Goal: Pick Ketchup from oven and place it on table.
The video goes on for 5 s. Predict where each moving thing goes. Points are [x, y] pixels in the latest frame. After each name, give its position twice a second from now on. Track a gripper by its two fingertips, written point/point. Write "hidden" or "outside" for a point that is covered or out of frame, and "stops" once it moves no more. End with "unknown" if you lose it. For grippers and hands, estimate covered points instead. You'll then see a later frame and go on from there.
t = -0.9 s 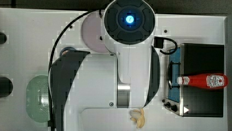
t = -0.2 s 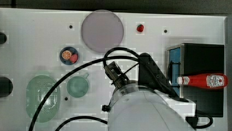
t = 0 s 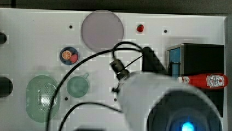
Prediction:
red ketchup bottle: [204, 81] hidden [204, 81] [204, 81] [204, 81] [206, 79] [210, 75] hidden hidden hidden hidden
gripper: [136, 94]/[121, 70] [182, 93]/[178, 72] [223, 99]/[226, 78] [229, 93]/outside [206, 91]/[207, 73] [208, 87]/[208, 74] [213, 78]/[212, 61] [139, 58]/[131, 46] [128, 68]/[120, 58] [131, 73]/[125, 64] [127, 75]/[118, 63]

